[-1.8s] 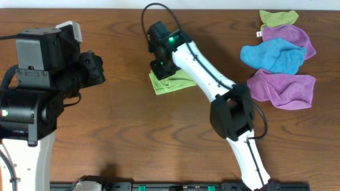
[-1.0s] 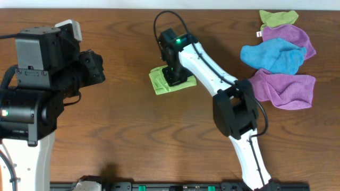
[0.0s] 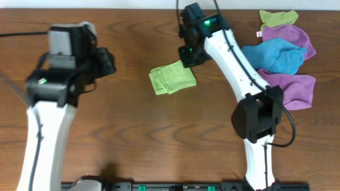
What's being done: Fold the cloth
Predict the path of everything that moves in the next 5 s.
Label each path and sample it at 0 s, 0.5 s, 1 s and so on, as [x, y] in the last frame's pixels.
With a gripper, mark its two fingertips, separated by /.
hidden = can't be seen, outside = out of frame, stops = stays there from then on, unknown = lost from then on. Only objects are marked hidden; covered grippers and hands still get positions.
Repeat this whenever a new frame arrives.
folded green cloth: [173, 77] [173, 77] [173, 77] [173, 77] [173, 77] [173, 77] [166, 70] [147, 52] [128, 33] [82, 18] [81, 18]
left gripper: [112, 63]/[110, 66] [146, 63]/[144, 66] [159, 72]/[158, 76] [159, 76]/[158, 79] [159, 76]/[158, 79] [162, 77]/[161, 80] [157, 70]/[156, 73] [141, 51]/[140, 54] [125, 32]/[124, 35] [79, 14]/[80, 18] [79, 19]/[79, 22]
right gripper: [190, 62]/[193, 60] [195, 63]/[199, 62] [199, 64]/[203, 63] [199, 66]/[202, 65] [196, 65]/[199, 64] [194, 67]/[197, 66] [194, 68]/[197, 67] [198, 67]/[201, 66] [202, 65]/[206, 64] stops

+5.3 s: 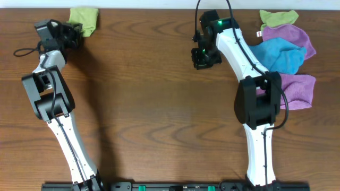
folded green cloth: [83, 21] [82, 20] [79, 24] [79, 26] [82, 26] stops
left gripper: [81, 24]/[82, 28] [79, 22]/[79, 25] [73, 29]/[73, 32] [73, 28]/[72, 33] [75, 23]/[72, 40] [76, 18]/[72, 48] [72, 14]/[63, 45] [74, 20]/[66, 44] [78, 30]/[72, 43] [81, 39]/[78, 41] [81, 40]/[77, 42]

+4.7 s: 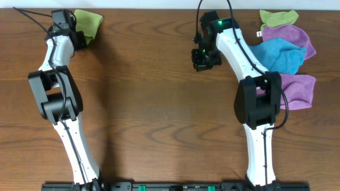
left gripper: [81, 42]/[78, 45] [80, 39]/[77, 41] [76, 21]/[73, 23] [87, 36]/[84, 38] [88, 37]/[85, 39] [89, 36]/[86, 38] [84, 34]/[81, 37] [72, 30]/[66, 34] [68, 40]/[55, 46] [75, 74]/[50, 80] [82, 108]/[45, 115]
right gripper: [202, 66]/[205, 65] [202, 66]/[205, 65] [202, 66]/[205, 65] [202, 66]/[205, 65] [202, 66]/[205, 65] [202, 67]/[205, 66] [202, 67]/[205, 65] [199, 60]/[221, 56] [204, 63]/[242, 59] [223, 84]/[263, 82] [241, 106]/[285, 105]

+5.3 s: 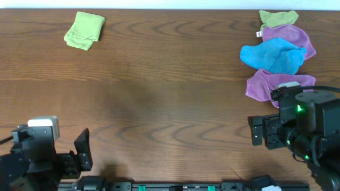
left gripper: [87, 128]/[42, 135] [81, 120]/[36, 126] [93, 114]/[52, 116] [111, 114]/[80, 112] [116, 114]/[87, 112] stops
right gripper: [252, 119]/[297, 119] [252, 119]/[297, 119] [252, 119]/[297, 119] [252, 119]/[297, 119] [252, 119]/[297, 119] [252, 119]/[297, 119] [256, 112]/[303, 113] [258, 109]/[303, 110] [247, 123]/[284, 124] [238, 130]/[269, 130] [235, 132]/[265, 132]

